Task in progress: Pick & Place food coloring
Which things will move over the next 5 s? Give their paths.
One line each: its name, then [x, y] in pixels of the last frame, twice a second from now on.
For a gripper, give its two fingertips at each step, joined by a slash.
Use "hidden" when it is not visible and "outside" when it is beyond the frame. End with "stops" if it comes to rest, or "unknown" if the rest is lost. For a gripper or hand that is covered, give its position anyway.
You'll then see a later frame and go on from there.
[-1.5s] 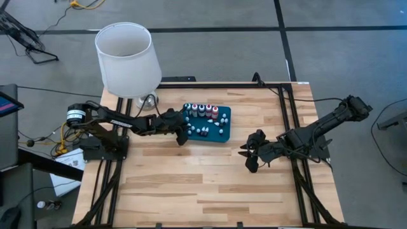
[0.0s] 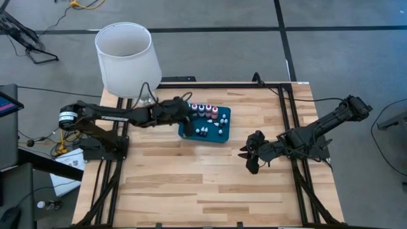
robot's left gripper: [198, 113]/[200, 117] [189, 106]/[190, 112] [174, 114]/[174, 119] [159, 121]/[159, 127] [154, 126]/[152, 131] [157, 128]/[156, 132] [159, 136]/[158, 140] stops
robot's right gripper: [238, 154]/[240, 150] [245, 145]/[246, 140] [259, 129]/[260, 123] [263, 134]/[262, 129] [260, 136]/[260, 131] [255, 133]/[255, 129] stops

